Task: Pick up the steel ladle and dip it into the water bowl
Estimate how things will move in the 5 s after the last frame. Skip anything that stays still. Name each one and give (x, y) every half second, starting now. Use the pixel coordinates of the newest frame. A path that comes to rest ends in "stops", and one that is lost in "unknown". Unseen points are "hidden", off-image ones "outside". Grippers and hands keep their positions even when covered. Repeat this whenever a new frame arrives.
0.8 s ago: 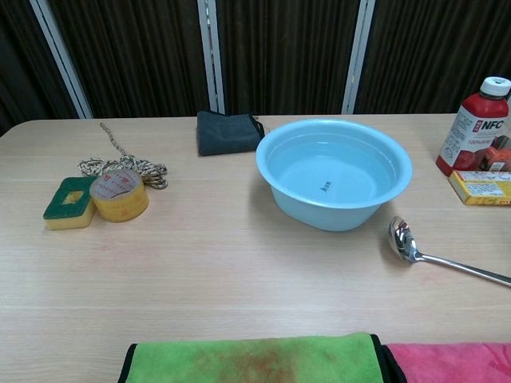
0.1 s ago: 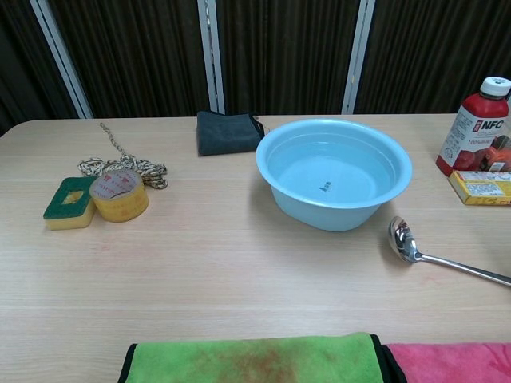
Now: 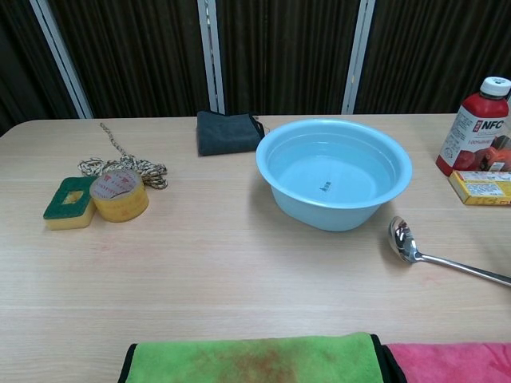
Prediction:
steel ladle: (451, 260) (451, 260) (451, 260) (451, 260) (451, 260) (453, 272) (463, 287) (470, 292) (475, 282) (479, 258) (468, 215)
robot's right hand: outside (481, 232) (474, 235) (475, 240) (464, 243) (460, 245) (461, 241) (484, 222) outside outside outside

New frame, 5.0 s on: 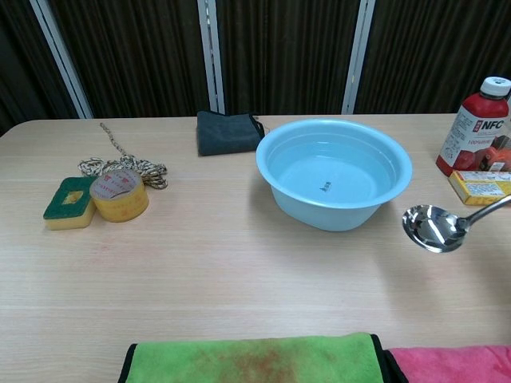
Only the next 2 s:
steel ladle: (468, 215) (436, 182) (407, 158) (392, 168) (393, 172)
robot's right hand: outside (490, 95) (442, 100) (405, 131) (403, 138)

